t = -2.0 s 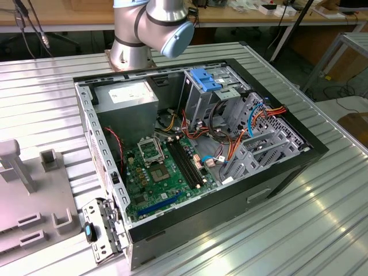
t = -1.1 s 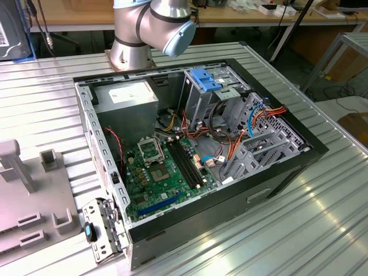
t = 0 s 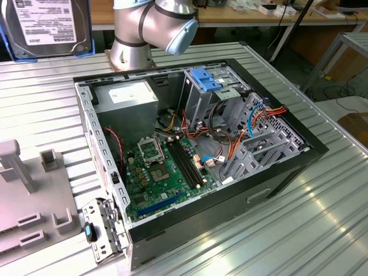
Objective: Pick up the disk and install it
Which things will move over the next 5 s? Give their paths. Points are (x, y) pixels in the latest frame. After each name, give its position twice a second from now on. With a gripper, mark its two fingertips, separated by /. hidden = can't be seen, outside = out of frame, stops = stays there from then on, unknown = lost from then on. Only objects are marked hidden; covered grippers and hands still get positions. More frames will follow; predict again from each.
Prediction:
hard disk in blue caddy: (45, 15) (67, 14) (95, 12) (119, 11) (140, 11) (155, 10) (168, 9) (173, 9) (174, 9) (178, 14) (182, 18)

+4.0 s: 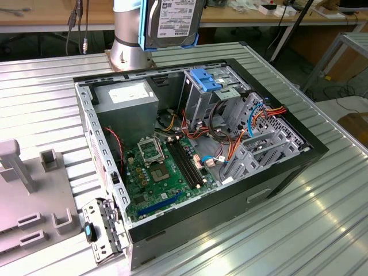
hard disk in blue caddy: (174, 9) (178, 14) (182, 18) (186, 22) (190, 26) (201, 29) (212, 31) (223, 34) (235, 36) (245, 39) (254, 41)
gripper: outside outside outside outside outside outside/(198, 7) (205, 4)/(216, 13) (216, 5)/(227, 14) (228, 6)/(240, 15) (241, 7)/(253, 16) (252, 10)/(264, 18)

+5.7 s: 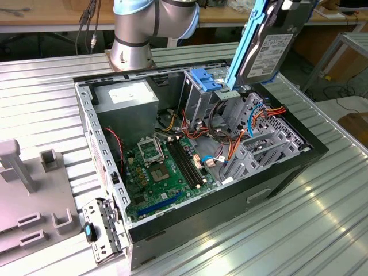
hard disk in blue caddy: (267, 45) (272, 54) (276, 62) (281, 71) (285, 80) (289, 90) (288, 96) (285, 100) (284, 105) (282, 109) (281, 111)
gripper: (263, 16)/(275, 25) (272, 27)/(285, 36) (275, 33)/(288, 42) (280, 37)/(293, 47) (286, 54)/(300, 65) (292, 66)/(305, 77) (291, 71)/(304, 82) (289, 76)/(301, 87) (285, 82)/(297, 92) (283, 87)/(295, 97) (282, 89)/(294, 99)

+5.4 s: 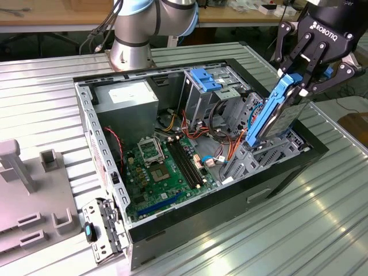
hard disk in blue caddy: (280, 113) (279, 113) (279, 114) (278, 115) (277, 117) (277, 117) (276, 118) (276, 119) (275, 120) stops
gripper: (282, 90)/(293, 100) (281, 90)/(293, 100) (281, 91)/(292, 102) (280, 93)/(291, 103) (279, 94)/(290, 104) (279, 95)/(289, 105) (278, 96)/(289, 106) (278, 97)/(288, 107) (277, 98)/(288, 108) (277, 99)/(287, 109) (276, 100)/(286, 110)

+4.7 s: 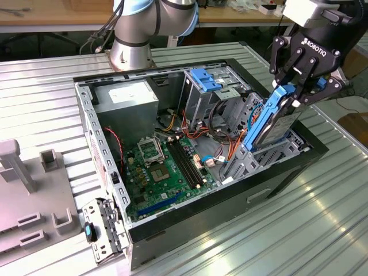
gripper: (276, 99)/(287, 110) (276, 101)/(286, 111) (276, 100)/(286, 111) (277, 98)/(288, 108) (277, 98)/(288, 108) (277, 99)/(287, 109) (276, 100)/(286, 110) (275, 101)/(286, 111) (274, 103)/(284, 113) (273, 104)/(283, 114) (272, 106)/(282, 116)

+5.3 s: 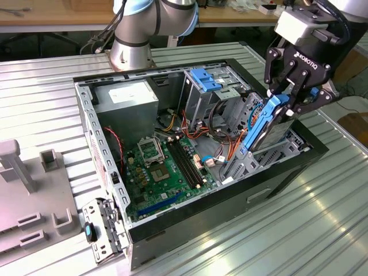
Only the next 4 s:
hard disk in blue caddy: (270, 128) (268, 130) (267, 132) (266, 134) (264, 136) (263, 139) (262, 140) (260, 142) (259, 144)
gripper: (271, 107)/(281, 117) (270, 109)/(280, 119) (268, 112)/(278, 122) (267, 114)/(276, 124) (265, 117)/(275, 126) (264, 118)/(273, 128) (263, 120)/(272, 130) (262, 122)/(271, 132) (260, 124)/(269, 134)

